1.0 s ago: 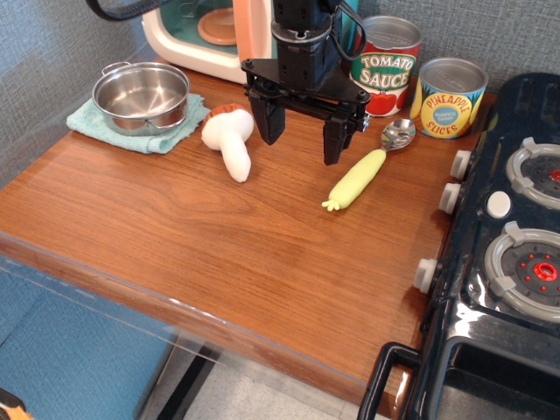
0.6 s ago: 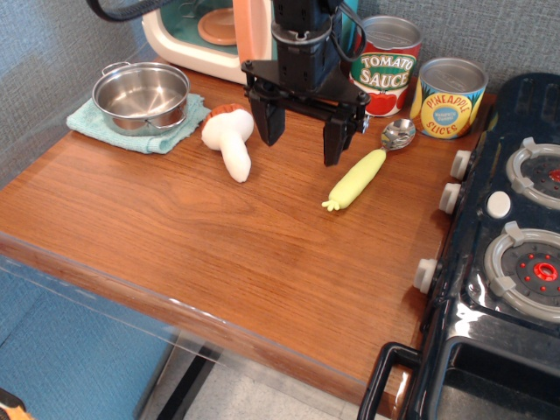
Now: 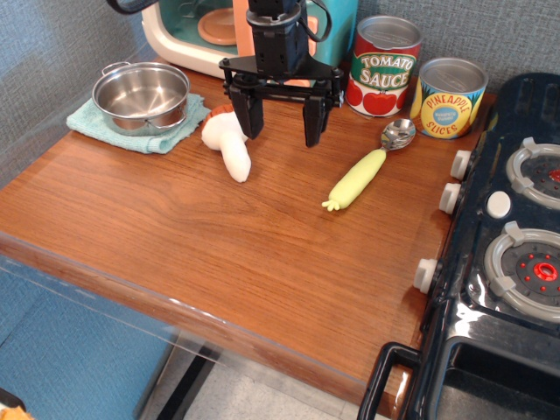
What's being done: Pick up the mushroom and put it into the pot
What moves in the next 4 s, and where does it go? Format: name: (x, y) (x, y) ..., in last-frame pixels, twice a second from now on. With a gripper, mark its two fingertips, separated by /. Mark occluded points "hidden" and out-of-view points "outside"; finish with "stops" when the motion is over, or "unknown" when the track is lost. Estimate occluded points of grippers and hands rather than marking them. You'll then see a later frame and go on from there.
white plush mushroom with brown cap: (229, 137) (229, 137) (229, 132) (248, 117) (226, 4) (187, 8) (158, 16) (142, 51) (126, 87)
black robot gripper: (253, 136)/(312, 145) (222, 142)/(279, 150) (195, 157)/(253, 167) (229, 147)/(260, 153) (205, 37)/(233, 36) (165, 38)/(192, 42) (138, 43)/(164, 46) (126, 41)/(167, 44) (113, 39)/(171, 42)

